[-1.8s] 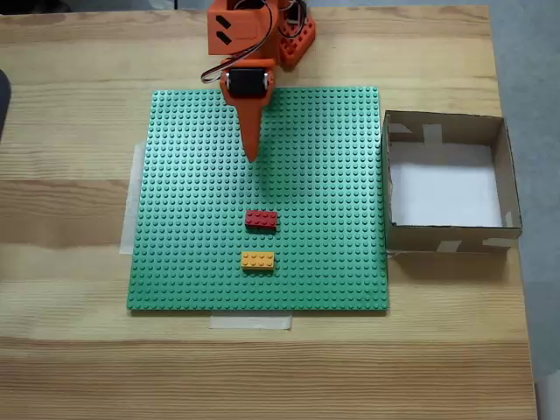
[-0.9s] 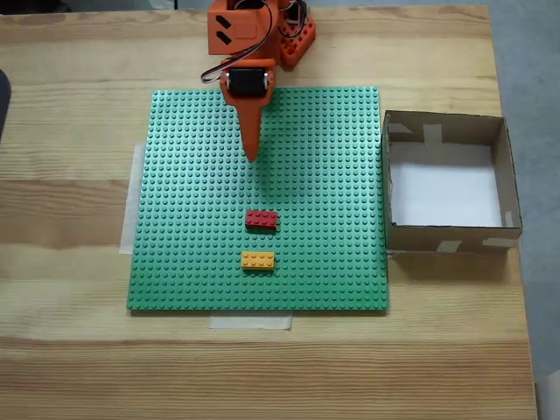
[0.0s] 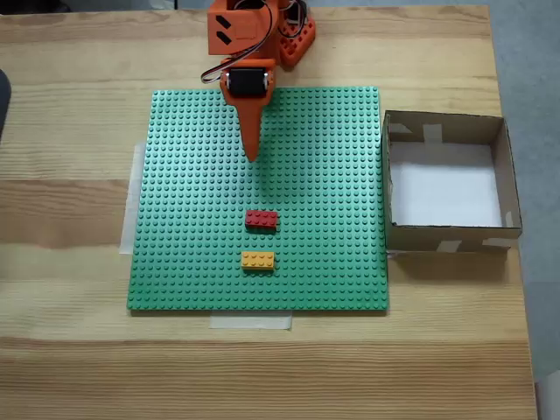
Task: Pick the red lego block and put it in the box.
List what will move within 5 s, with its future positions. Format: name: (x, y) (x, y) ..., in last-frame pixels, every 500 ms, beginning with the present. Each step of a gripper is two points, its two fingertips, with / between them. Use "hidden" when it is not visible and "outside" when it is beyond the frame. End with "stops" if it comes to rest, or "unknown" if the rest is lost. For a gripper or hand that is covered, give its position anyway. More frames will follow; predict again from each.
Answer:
gripper: (252, 166)/(252, 166) (253, 166)/(253, 166) (255, 166)/(255, 166) (255, 167)/(255, 167) (253, 162)/(253, 162) (253, 172)/(251, 179) (257, 187)/(255, 216) (260, 202)/(257, 233) (264, 209)/(260, 242) (264, 213)/(260, 245) (264, 215)/(261, 236)

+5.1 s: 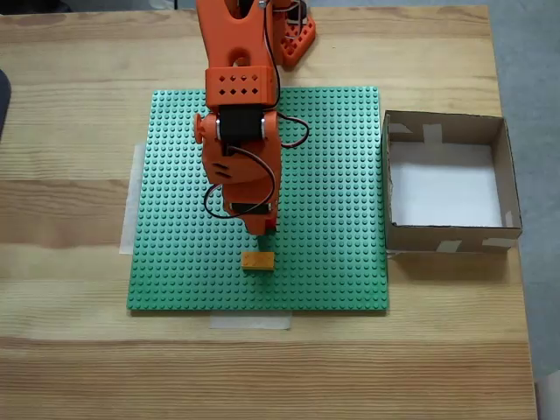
red lego block: (261, 220) (261, 216) (262, 212) (270, 198) (308, 144) (351, 118) (397, 99) (443, 115) (448, 150) (447, 165) (447, 181)
gripper: (264, 216)/(261, 236) (264, 216)/(262, 229) (263, 212)/(262, 224) (270, 200)/(269, 210) (307, 147)/(308, 154) (348, 106)/(351, 111) (395, 103)/(400, 106) (445, 116)/(454, 122) (449, 154)/(457, 163) (439, 172)/(446, 181) (444, 188)/(451, 196)

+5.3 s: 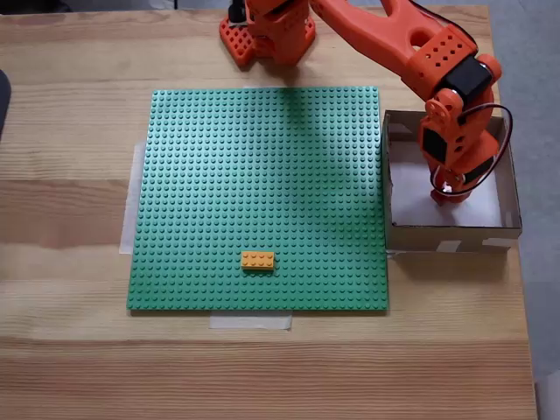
gripper: (449, 193)/(457, 201) (449, 191)/(463, 205) (478, 175)/(493, 185) (467, 156)/(470, 158) (370, 145)/(370, 145) (275, 151)/(275, 151) (248, 145)/(248, 145) (246, 161)/(246, 161) (246, 166)/(246, 166) (249, 169)/(249, 169) (251, 167)/(251, 167)

